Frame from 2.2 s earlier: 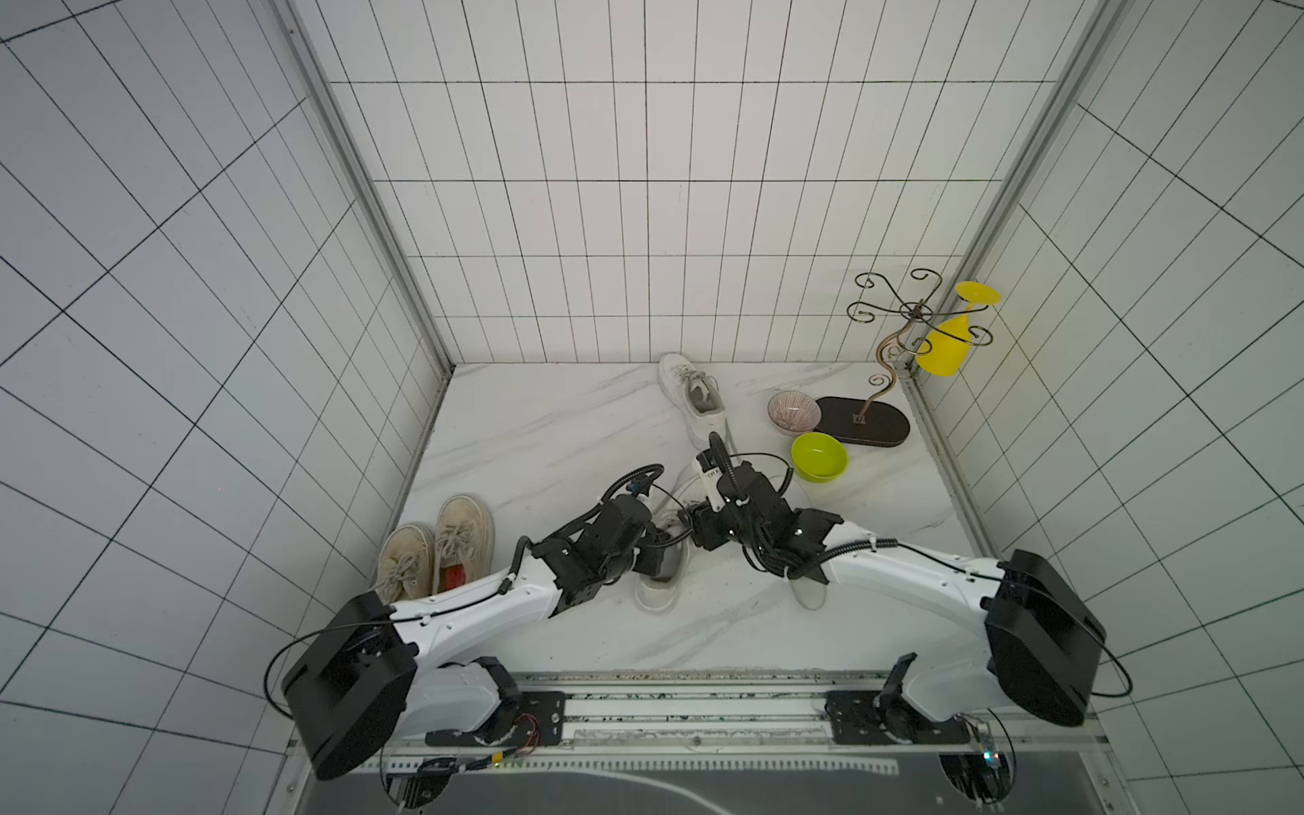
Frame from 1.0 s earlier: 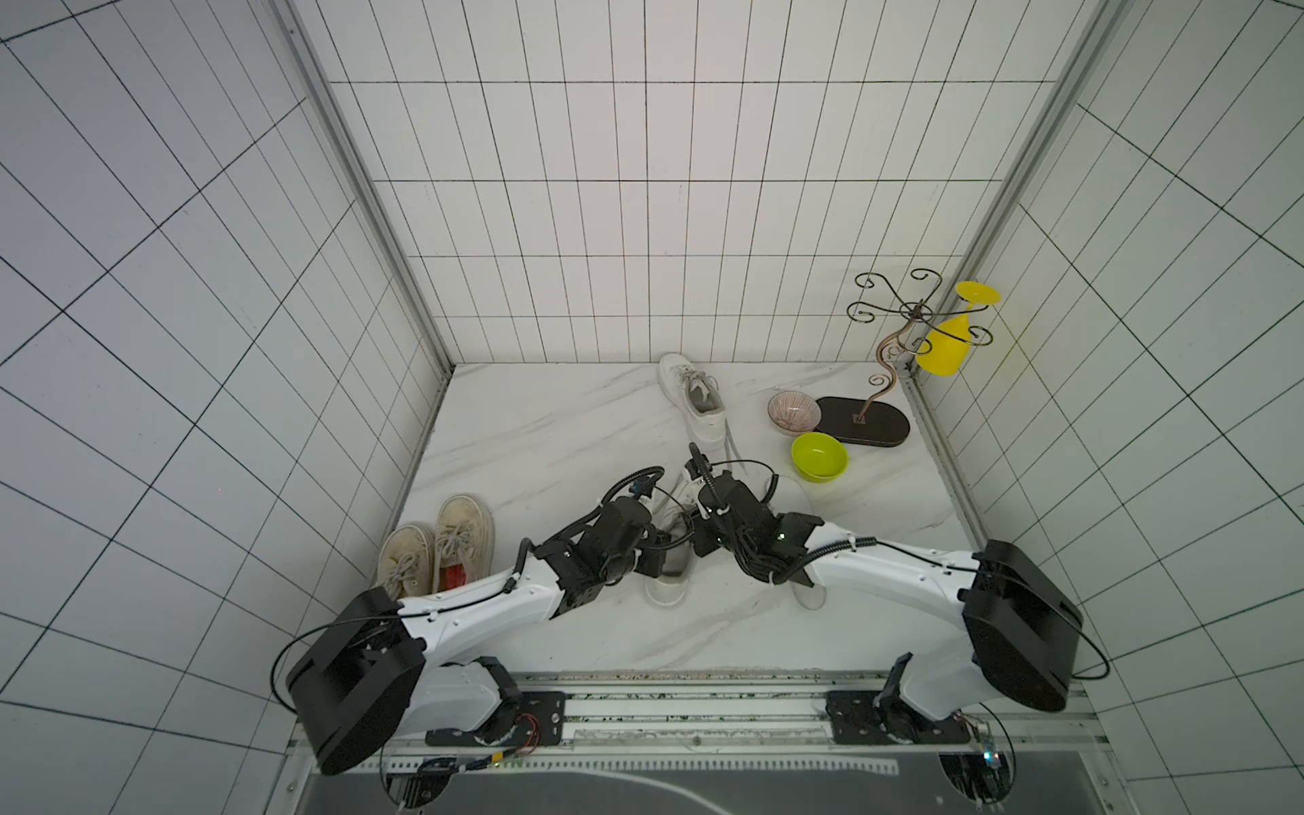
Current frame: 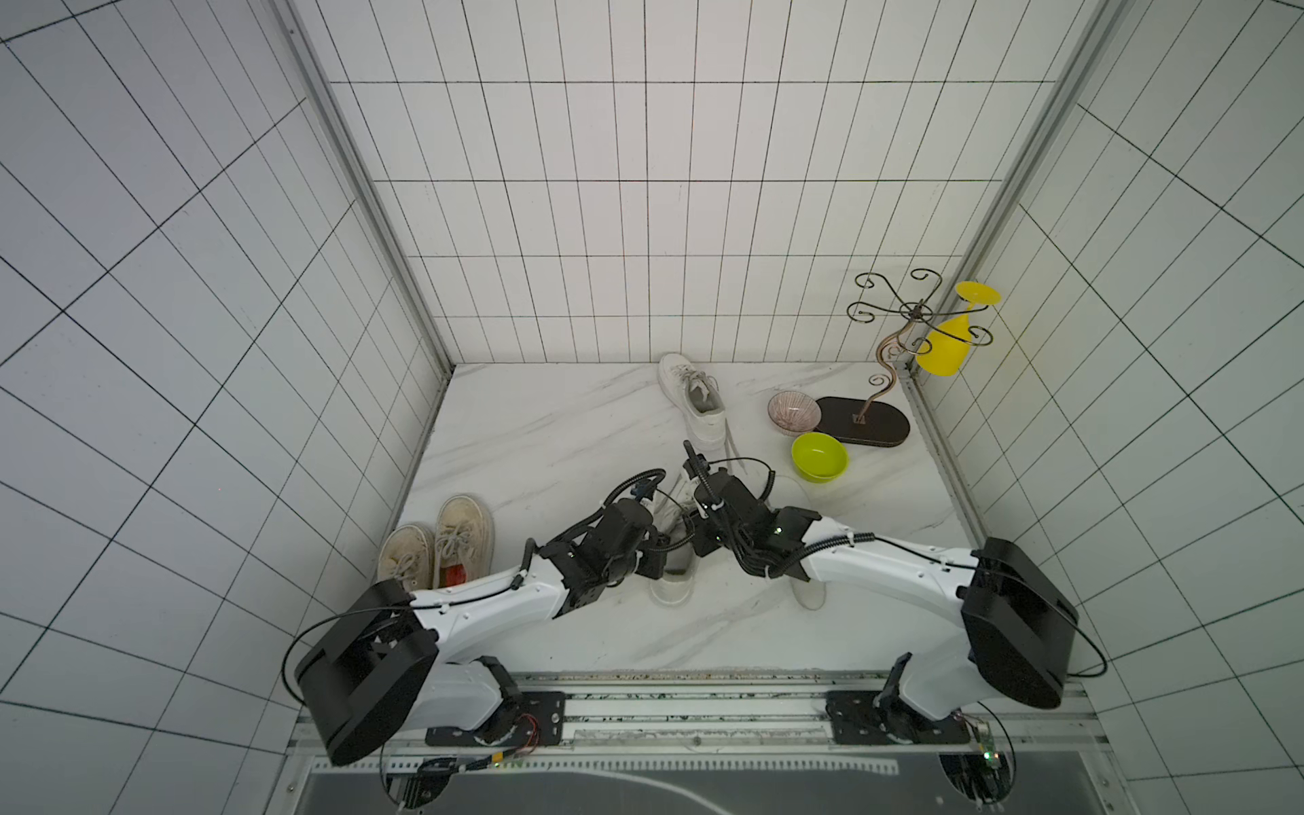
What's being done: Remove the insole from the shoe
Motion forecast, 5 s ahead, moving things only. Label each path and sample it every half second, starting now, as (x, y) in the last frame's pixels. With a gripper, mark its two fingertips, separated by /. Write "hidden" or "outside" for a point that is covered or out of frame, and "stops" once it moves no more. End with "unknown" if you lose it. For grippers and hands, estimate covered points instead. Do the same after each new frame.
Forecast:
robot's right gripper: (686, 518)/(701, 510) (689, 509)/(704, 503) (686, 504)/(704, 497) (690, 494)/(694, 492) (698, 482)/(714, 476) (684, 505)/(704, 496) (688, 510)/(704, 503) (708, 493)/(713, 492) (693, 507)/(711, 500) (703, 510)/(715, 507) (727, 506)/(734, 504)

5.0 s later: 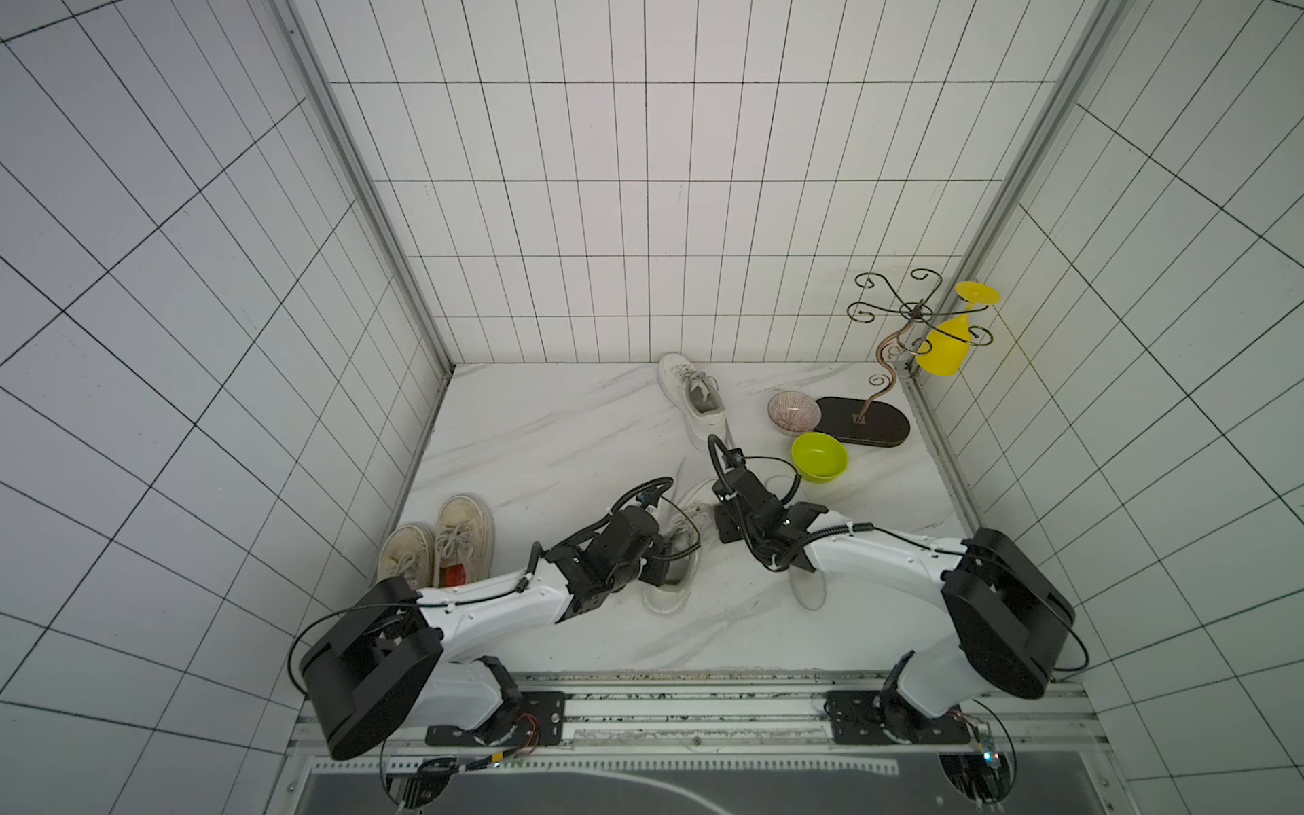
white sneaker: (677, 538) (661, 535) (642, 531) (637, 529) (658, 532) (661, 529) (662, 524) (666, 515) (664, 532) stops
white insole: (674, 544) (659, 541) (640, 537) (635, 535) (658, 538) (661, 536) (662, 530) (668, 522) (664, 538) stops
robot's left gripper: (664, 544)/(666, 545) (643, 546)/(645, 547) (618, 538)/(620, 538) (614, 540)/(616, 541) (639, 520)/(661, 521) (631, 528)/(655, 530) (636, 524)/(650, 525) (643, 521)/(645, 521) (644, 535)/(645, 535) (649, 536)/(650, 536) (646, 537)/(663, 536)
robot's right gripper: (728, 506)/(737, 504) (747, 494)/(771, 492) (783, 470)/(817, 475) (767, 469)/(804, 471) (678, 522)/(709, 509) (668, 544)/(696, 530) (679, 527)/(692, 522) (694, 513)/(697, 512) (680, 535)/(697, 526) (671, 555)/(697, 538) (678, 538)/(704, 525)

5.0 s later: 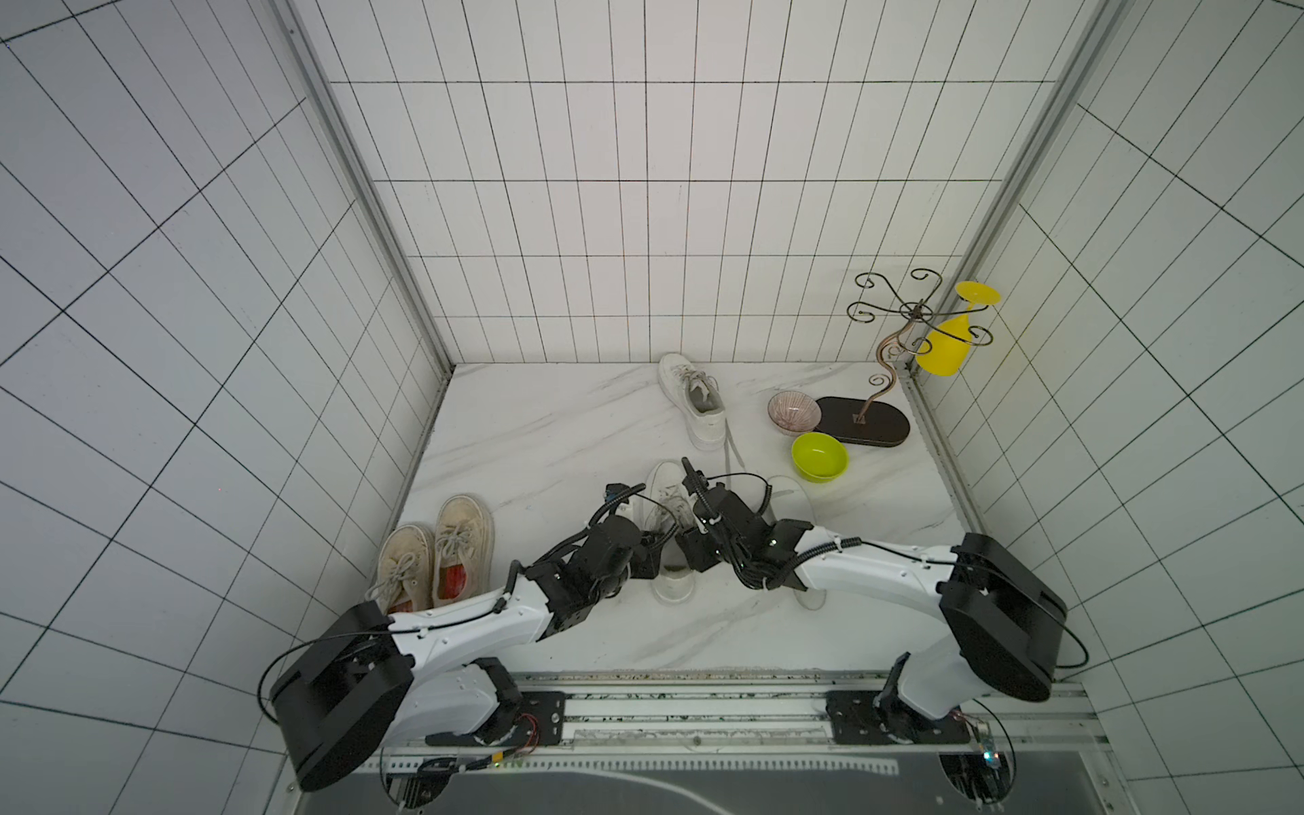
white sneaker: (672, 532) (677, 524) (672, 518) (674, 513) (679, 510) (681, 507) (670, 507) (672, 511) (675, 510) (675, 502) (656, 493)
white insole: (672, 538) (677, 530) (672, 524) (674, 520) (680, 517) (683, 513) (672, 513) (674, 518) (677, 517) (676, 513) (677, 506)
robot's left gripper: (646, 536)/(663, 536) (646, 529)/(681, 533) (651, 518)/(669, 519) (657, 515)/(671, 515) (665, 513)/(668, 513) (667, 511)/(670, 511) (660, 511)/(663, 511) (655, 516)/(658, 516) (652, 512)/(654, 512) (647, 507)/(650, 507) (633, 504)/(636, 503)
robot's right gripper: (679, 538)/(704, 525) (680, 518)/(706, 507) (680, 517)/(702, 507) (672, 535)/(687, 527) (688, 517)/(701, 513) (679, 507)/(699, 502) (673, 507)/(687, 501) (676, 506)/(678, 506) stops

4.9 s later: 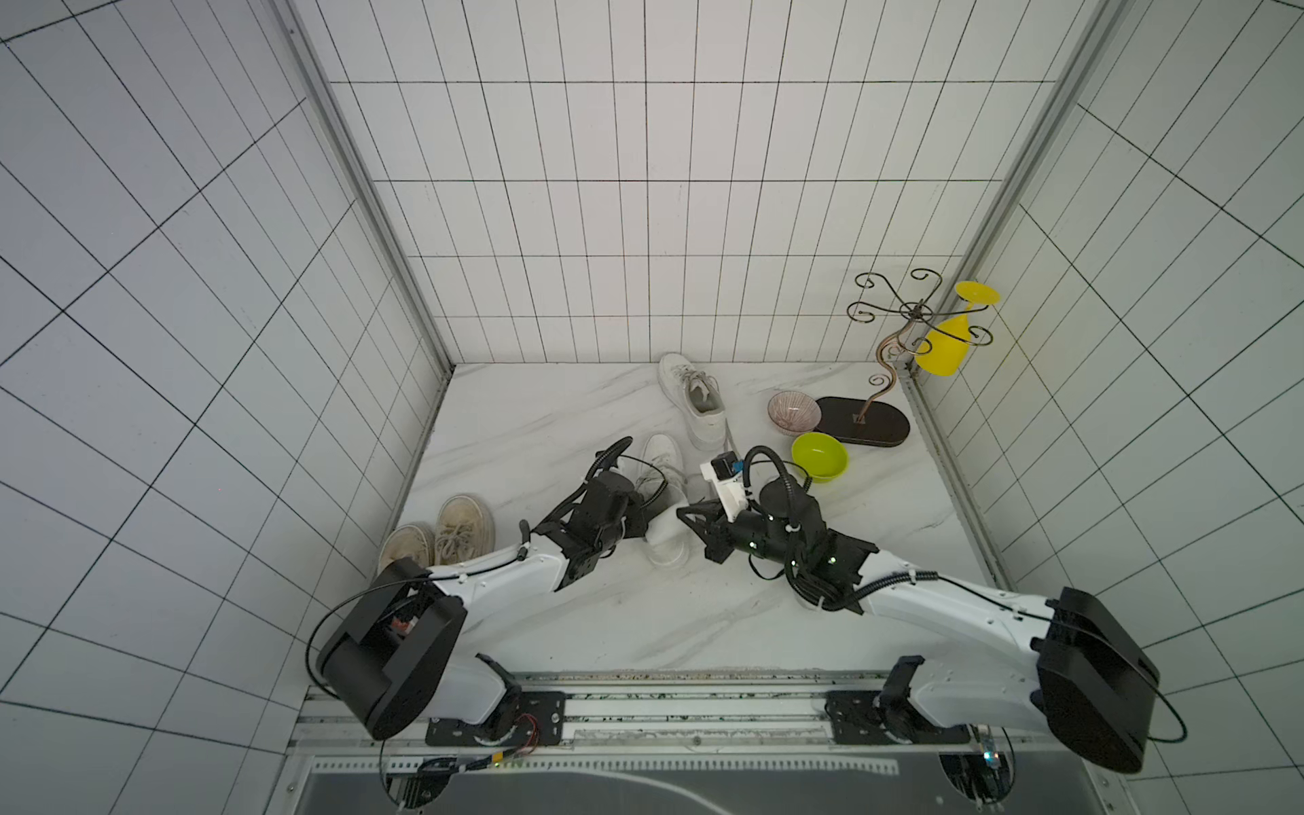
white sneaker: (662, 495) (633, 485) (625, 441) (643, 413) (652, 405) stops
white insole: (668, 509) (712, 493) (740, 505) (746, 535) (751, 550) stops
beige sneaker with red insole: (460, 562) (460, 562) (460, 562) (460, 562) (460, 562) (460, 562) (460, 562) (467, 559) (476, 554) (522, 550) (607, 546)
robot's left gripper: (636, 504)/(639, 504) (608, 499)/(611, 498) (602, 443)/(605, 442) (634, 396)/(636, 396) (636, 401)/(652, 398) (608, 407)/(637, 400) (529, 475)/(566, 460) (434, 556)/(471, 521) (462, 559)/(485, 539) (532, 534)/(534, 533) (630, 542)/(631, 541)
robot's right gripper: (676, 512)/(678, 511) (728, 491)/(729, 490) (759, 514)/(760, 513) (759, 537)/(761, 536) (765, 554)/(767, 554) (763, 549)/(784, 547) (754, 523)/(780, 518) stops

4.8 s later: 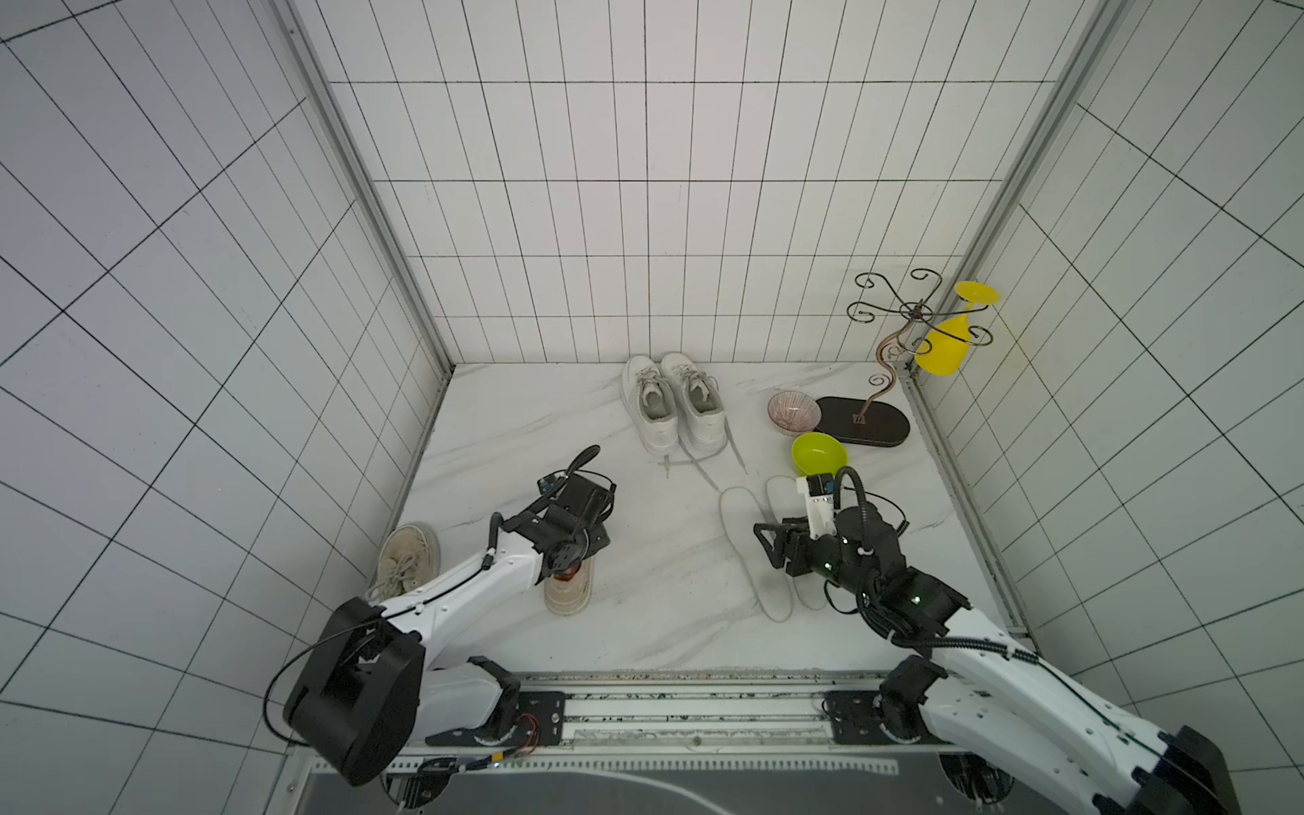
beige sneaker with red insole: (568, 548) (652, 544) (658, 544) (657, 544) (652, 543) (669, 549) (679, 554) stops
robot's left gripper: (585, 539)/(586, 538) (662, 531)/(673, 528) (604, 545)/(641, 542) (625, 555)/(662, 556) (636, 547)/(639, 547) (660, 552)/(660, 552) (674, 554)/(674, 555) stops
robot's right gripper: (755, 527)/(782, 522) (751, 534)/(778, 530) (731, 556)/(758, 550) (701, 556)/(727, 546) (703, 549)/(729, 540) (693, 535)/(714, 525) (694, 542)/(701, 538) (706, 535)/(708, 535) (703, 543)/(715, 538) (704, 532)/(715, 527) (698, 547)/(707, 543)

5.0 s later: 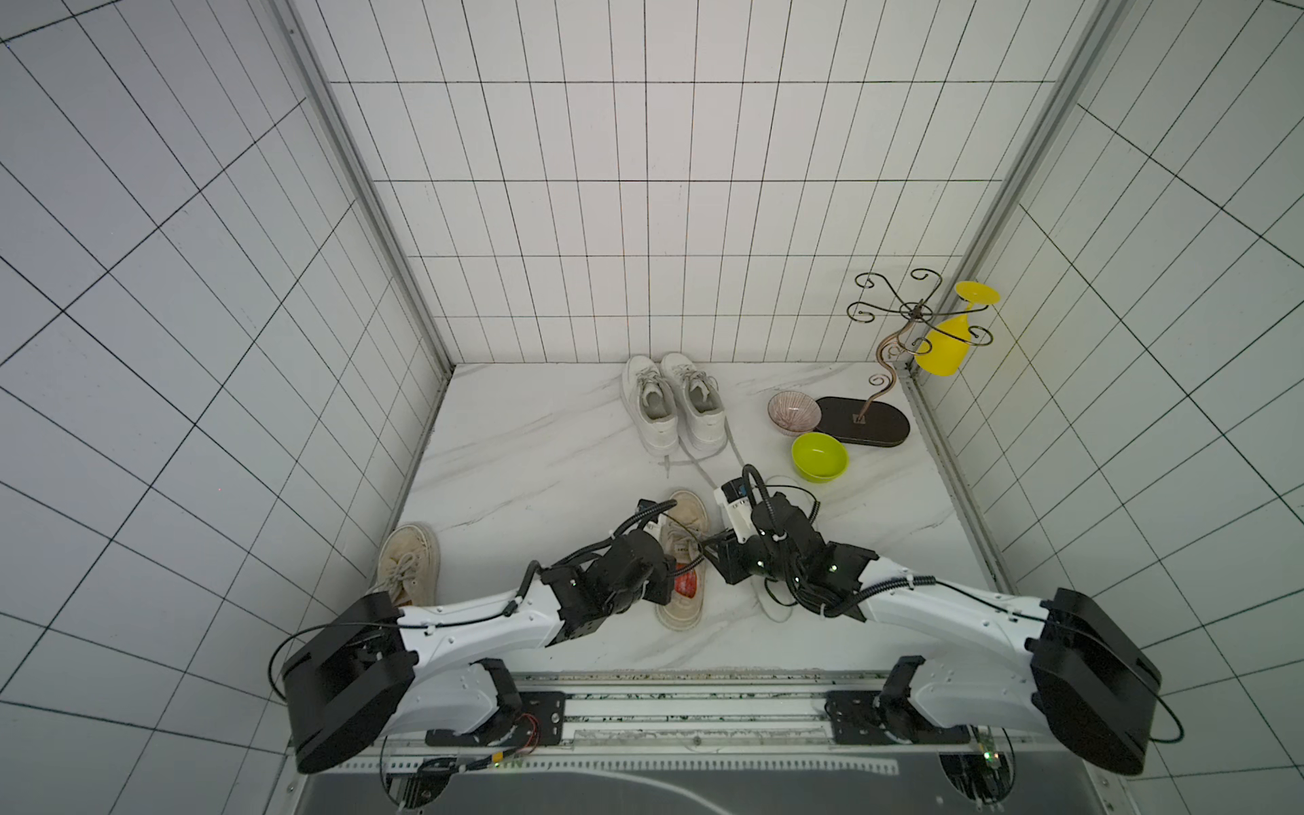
beige sneaker with red insole: (681, 558) (681, 558) (681, 558) (674, 554) (665, 552) (663, 552) (660, 549) (658, 546) stops
robot's left gripper: (671, 561)/(672, 561) (671, 561)/(672, 561) (671, 561)/(672, 561) (659, 553)/(660, 553) (644, 543)/(645, 543) (642, 545)/(643, 545) (634, 542)/(634, 542) stops
robot's right gripper: (697, 548)/(707, 544) (697, 554)/(707, 550) (698, 559)/(705, 556) (708, 549)/(709, 548) (717, 547)/(719, 547) (730, 538)/(732, 537) (766, 519)/(767, 519) (788, 513)/(790, 513) (792, 510)/(793, 510) (813, 500)/(815, 500) (748, 532)/(766, 526)

